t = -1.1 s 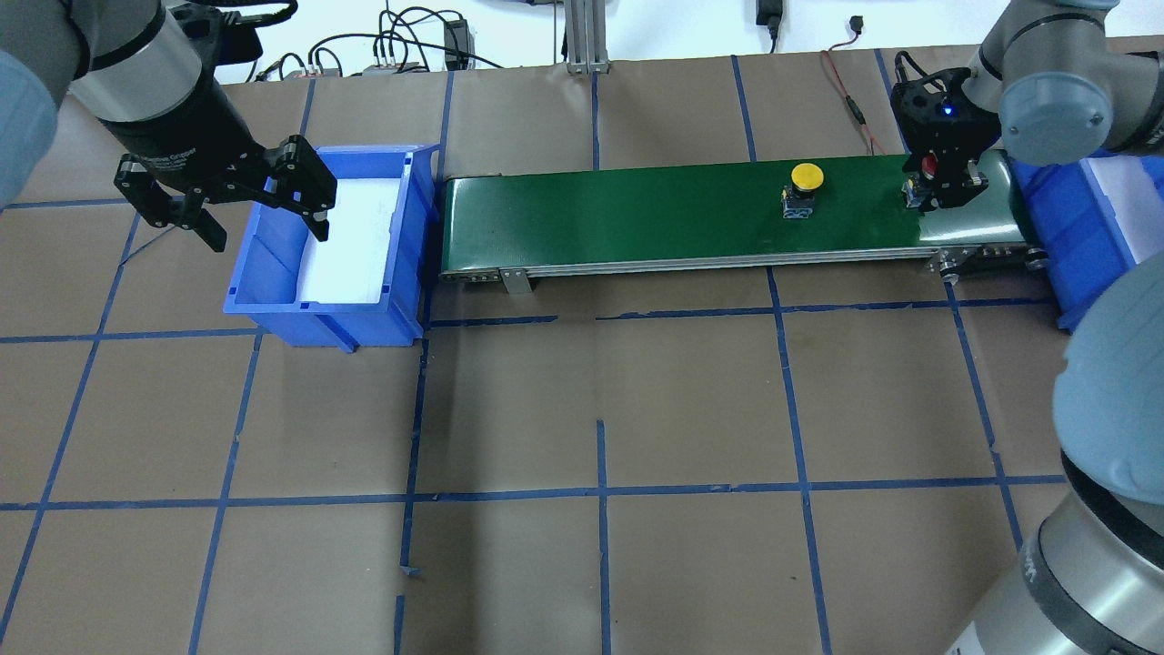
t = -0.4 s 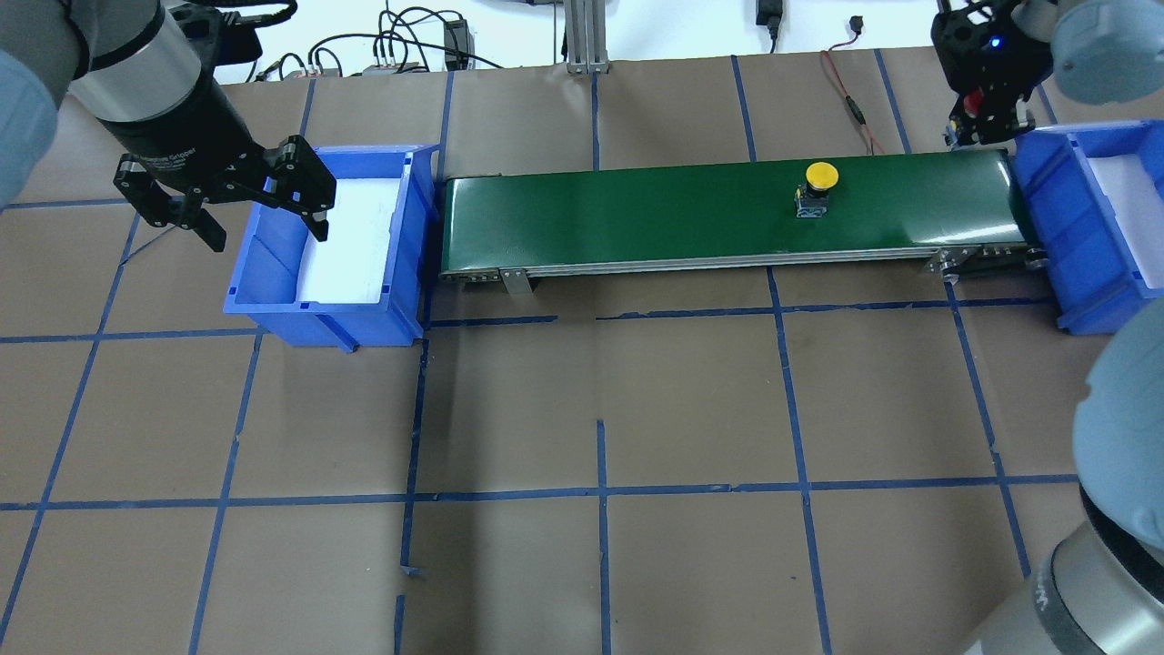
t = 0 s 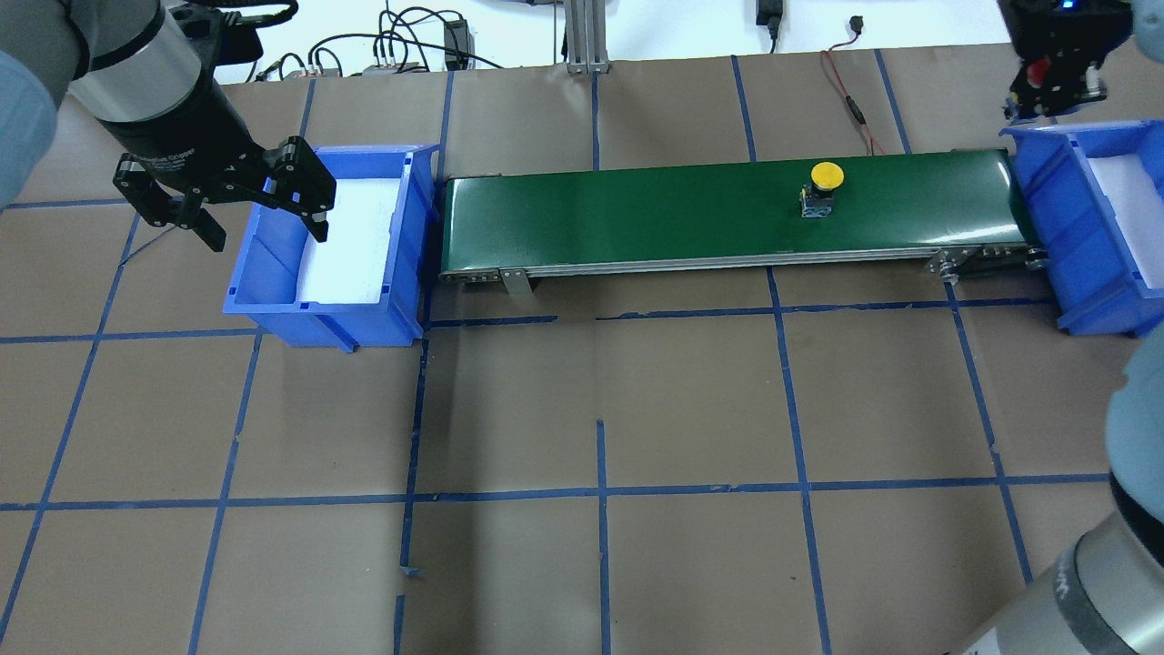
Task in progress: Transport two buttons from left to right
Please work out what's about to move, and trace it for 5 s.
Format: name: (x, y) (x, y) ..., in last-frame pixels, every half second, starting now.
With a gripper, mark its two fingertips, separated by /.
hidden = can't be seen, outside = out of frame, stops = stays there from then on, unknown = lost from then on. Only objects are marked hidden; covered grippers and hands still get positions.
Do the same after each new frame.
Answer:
red push button: (1028, 89) (1141, 160) (1146, 184) (1140, 198) stops
yellow push button: (822, 189) (835, 188) (847, 187) (857, 187) (865, 186) (874, 185) (885, 184) (895, 184) (906, 184) (915, 184) (921, 183)
robot's right gripper: (1098, 118)/(1090, 94) (1162, 175)/(1152, 153) (1143, 207)/(1133, 186) (1149, 216)/(1132, 180) (1149, 188)/(1122, 130) (1066, 162)/(1034, 106) (968, 171)/(945, 116) (940, 205)/(918, 152) (935, 214)/(914, 161) stops

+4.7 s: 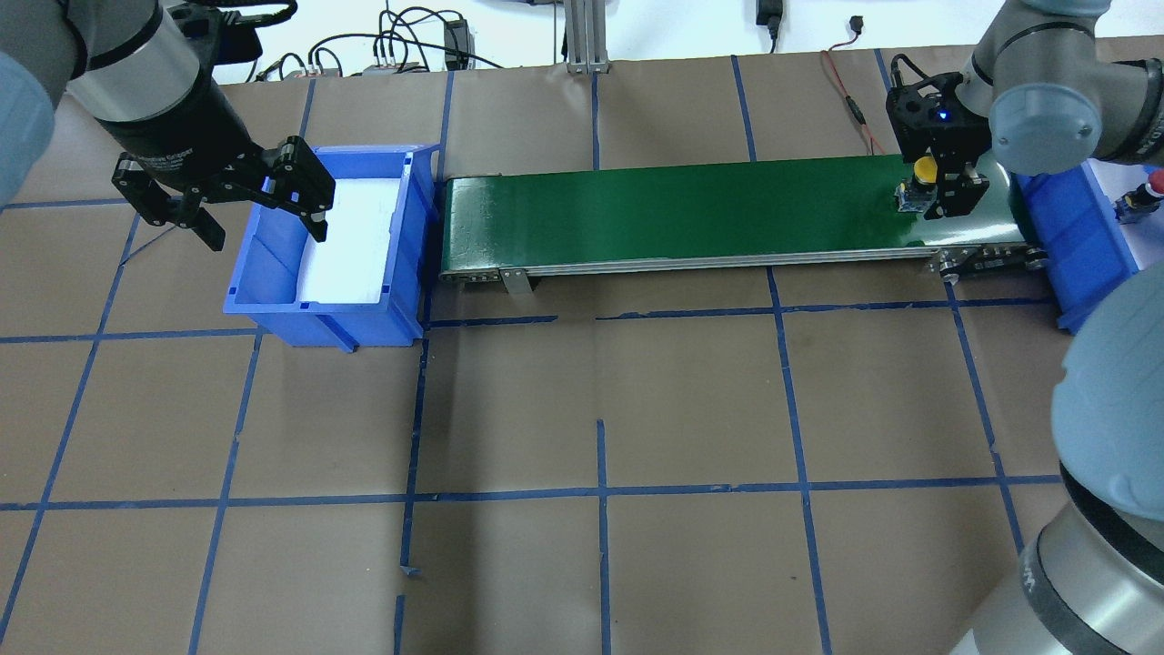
yellow push button: (919, 184) (922, 182) (966, 142) (1092, 151) (1137, 189) (1135, 212) (1137, 220) stops
robot's right gripper: (931, 215)/(912, 163) (928, 203)/(918, 177) (953, 167)/(946, 145) (1111, 165)/(1101, 141) (1135, 211)/(1122, 189) (1126, 239)/(1114, 218) (1148, 250)/(1122, 207) outside outside outside (935, 187)/(999, 120)

